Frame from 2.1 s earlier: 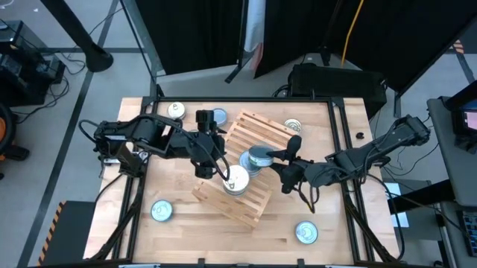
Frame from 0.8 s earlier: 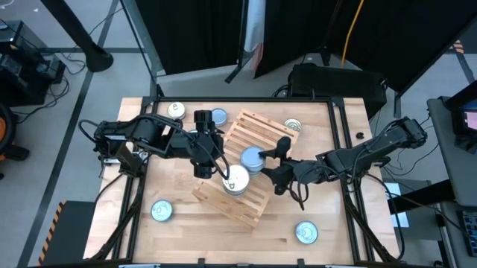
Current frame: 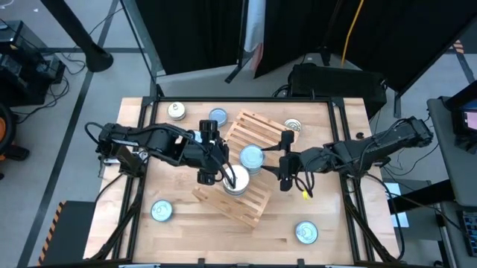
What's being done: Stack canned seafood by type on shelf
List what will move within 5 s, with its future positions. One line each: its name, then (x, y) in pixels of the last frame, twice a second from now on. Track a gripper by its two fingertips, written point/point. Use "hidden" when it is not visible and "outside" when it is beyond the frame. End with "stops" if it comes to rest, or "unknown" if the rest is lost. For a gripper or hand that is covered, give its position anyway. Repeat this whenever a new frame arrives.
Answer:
robot's left gripper: (225, 141)/(224, 159) (214, 135)/(215, 153) (200, 111)/(205, 127) (187, 121)/(195, 135) (191, 119)/(198, 130) (192, 94)/(194, 96) (203, 101)/(203, 101) (209, 117)/(209, 117) stops
robot's right gripper: (261, 165)/(261, 150) (268, 165)/(268, 149) (281, 168)/(281, 151) (283, 166)/(285, 151) (289, 167)/(293, 154) (299, 150)/(305, 138) (303, 135)/(312, 124) stops

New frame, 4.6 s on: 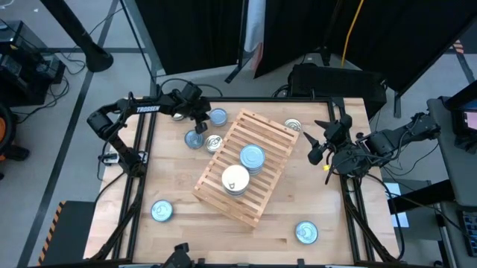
light blue seafood can: (218, 117) (218, 117) (219, 117) (219, 117) (216, 117) (208, 119) (204, 118) (204, 120) (205, 121) hidden hidden
robot's left gripper: (209, 118)/(209, 118) (209, 118)/(209, 118) (207, 120)/(207, 120) (210, 117)/(210, 117) (209, 119)/(209, 119) (203, 122)/(203, 122) (199, 126)/(199, 126) (196, 115)/(197, 116) (196, 115)/(203, 119) (197, 119)/(207, 123) (201, 121)/(211, 125)

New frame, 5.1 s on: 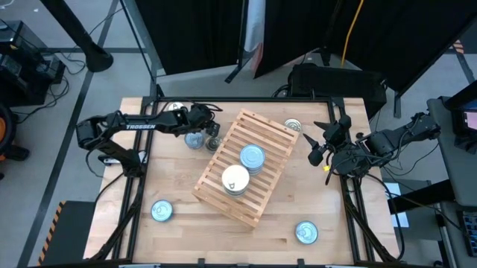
light blue seafood can: hidden hidden (210, 127) (210, 126) (211, 125) hidden hidden hidden (195, 96) (210, 114) (226, 133)
robot's left gripper: (203, 120)/(213, 124) (202, 120)/(211, 125) (200, 111)/(201, 123) (206, 113)/(203, 124) (209, 112)/(205, 122) (209, 117)/(205, 127) (207, 118)/(205, 124) (203, 97)/(204, 104) (197, 94)/(194, 101) (234, 120)/(231, 125) (242, 134)/(238, 139)
robot's right gripper: (304, 134)/(313, 123) (304, 134)/(313, 123) (304, 134)/(313, 123) (303, 137)/(312, 125) (303, 137)/(312, 125) (302, 138)/(311, 127) (302, 138)/(311, 127) (295, 136)/(304, 124) (281, 145)/(287, 127) (273, 139)/(282, 123) (258, 160)/(260, 154)

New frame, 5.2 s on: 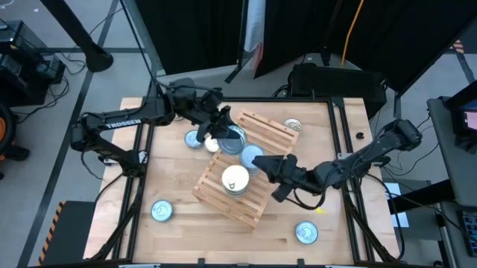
light blue seafood can: (252, 157) (251, 155) (249, 152) (247, 152) (246, 151) (244, 151) (244, 150) (244, 150) (244, 150) stops
light blue seafood can: (232, 140) (232, 140) (232, 140) (233, 140) (234, 141) (236, 141) (241, 143) (258, 144) (267, 147) (269, 149) (268, 145)
robot's left gripper: (242, 132)/(239, 136) (242, 131)/(239, 135) (242, 132)/(239, 136) (243, 136)/(241, 140) (244, 134)/(242, 138) (245, 131)/(244, 134) (243, 124)/(239, 132) (212, 113)/(215, 126) (222, 136)/(221, 150) (235, 142)/(234, 151) (239, 143)/(238, 150)
robot's right gripper: (252, 161)/(254, 158) (242, 156)/(239, 162) (240, 150)/(237, 158) (240, 147)/(237, 152) (239, 147)/(237, 153) (238, 143)/(236, 146) (242, 147)/(240, 150) (258, 149)/(259, 149) (266, 156)/(270, 154) (267, 158)/(272, 156) (266, 153)/(270, 150)

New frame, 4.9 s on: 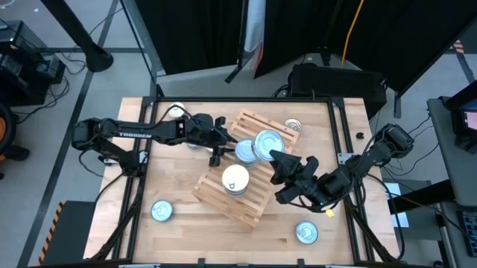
light blue seafood can: (268, 145) (265, 141) (258, 130) (254, 116) (254, 139) (253, 145) (252, 150) stops
robot's left gripper: (238, 143)/(237, 150) (239, 139)/(238, 147) (225, 124)/(225, 133) (213, 126)/(214, 134) (213, 133)/(213, 142) (213, 136)/(213, 145) (213, 136)/(213, 145) (215, 138)/(214, 146) (218, 138)/(218, 147) (218, 139)/(217, 147) (214, 140)/(214, 148)
robot's right gripper: (266, 154)/(271, 152) (266, 153)/(270, 149) (261, 128)/(265, 127) (253, 125)/(256, 120) (255, 147)/(256, 142) (255, 153)/(255, 148) (254, 157)/(254, 151) (256, 158)/(256, 146) (255, 160)/(255, 143) (256, 161)/(255, 143) (292, 167)/(293, 151)

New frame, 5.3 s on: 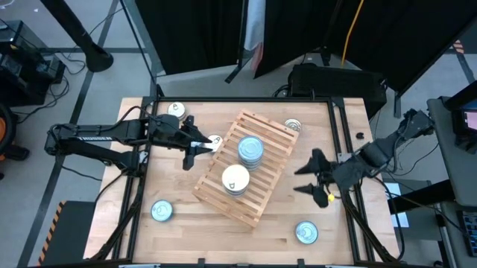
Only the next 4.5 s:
light blue seafood can: (194, 139) (194, 139) (194, 139) (194, 139) (195, 139) hidden hidden (190, 150) stops
robot's left gripper: (212, 142)/(212, 149) (188, 136)/(191, 142) (185, 142)/(189, 147) (183, 142)/(185, 144) (186, 142)/(187, 144) (187, 143)/(189, 144) (180, 150)/(181, 151) (181, 154)/(182, 156) (185, 144)/(182, 155) (192, 145)/(185, 156)
robot's right gripper: (294, 189)/(294, 174) (294, 222)/(295, 206) (293, 233)/(297, 219) stops

